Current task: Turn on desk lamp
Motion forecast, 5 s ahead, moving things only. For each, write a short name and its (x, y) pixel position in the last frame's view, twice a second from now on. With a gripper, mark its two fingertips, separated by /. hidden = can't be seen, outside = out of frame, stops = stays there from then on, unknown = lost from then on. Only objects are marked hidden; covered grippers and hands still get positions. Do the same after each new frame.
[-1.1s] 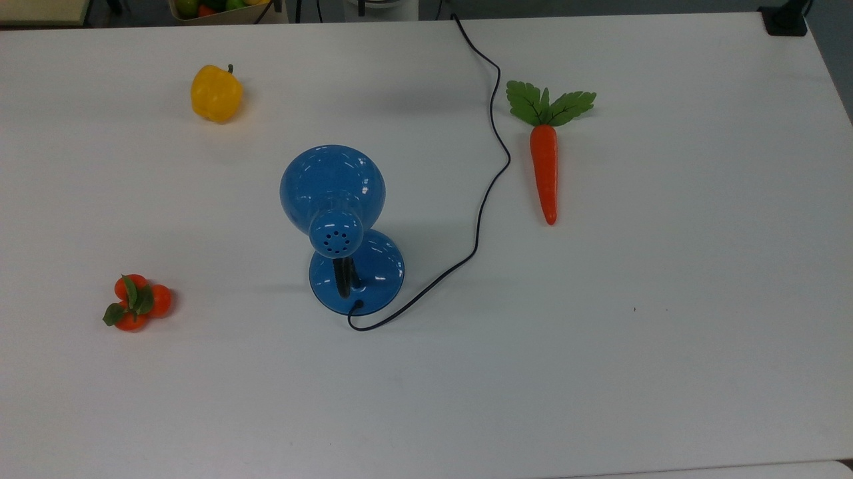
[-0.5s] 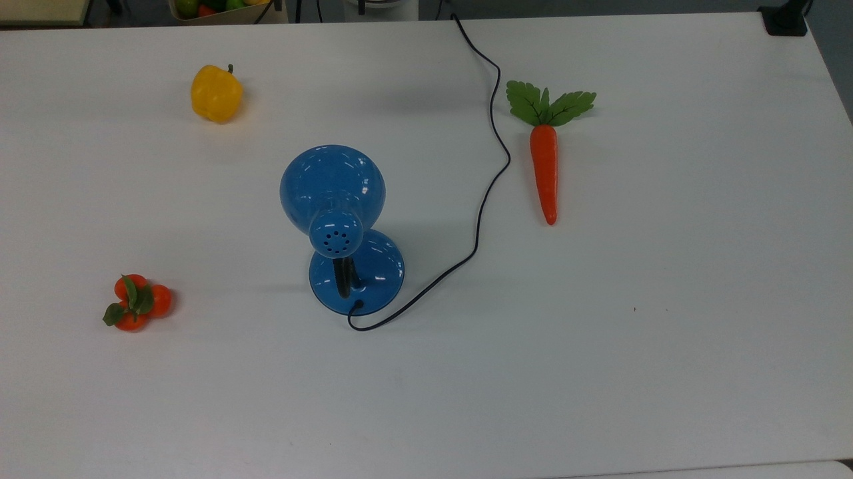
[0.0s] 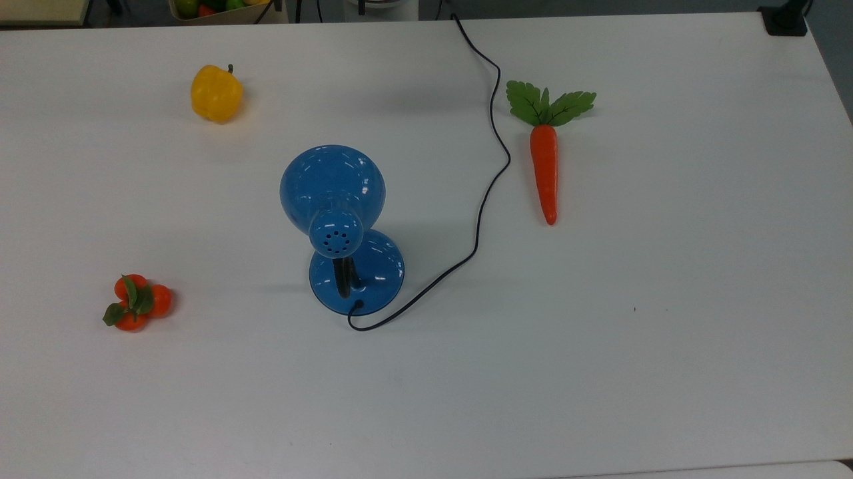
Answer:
black robot gripper: (279, 11)/(361, 15) (279, 11)/(361, 15) (292, 18)/(347, 21) (313, 25)/(329, 26) (322, 60)/(329, 60) (327, 105)/(333, 105) (335, 160)/(342, 160) (346, 215)/(352, 215) (348, 228)/(355, 228) (349, 234)/(356, 234) (349, 237)/(356, 237)

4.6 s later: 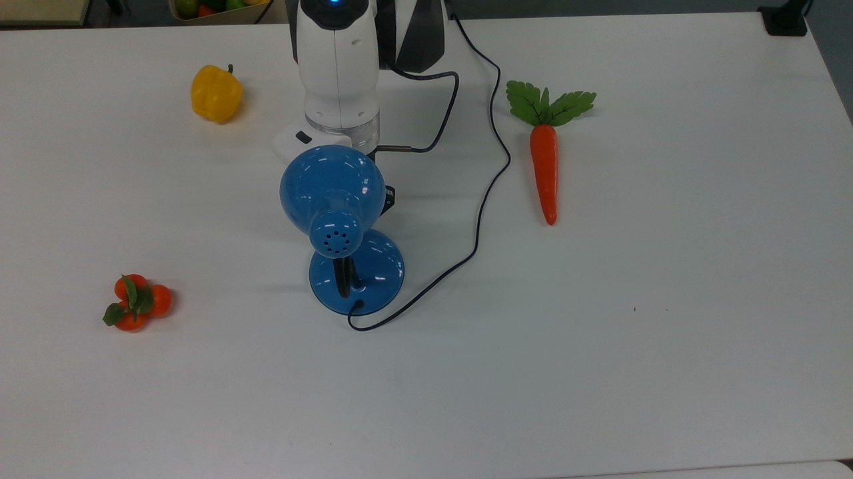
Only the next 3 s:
black robot gripper: (349, 236)/(356, 236) (349, 238)/(356, 238) (349, 240)/(356, 240) (349, 242)/(356, 242) (348, 239)/(355, 239) (344, 210)/(351, 210) (335, 139)/(341, 139)

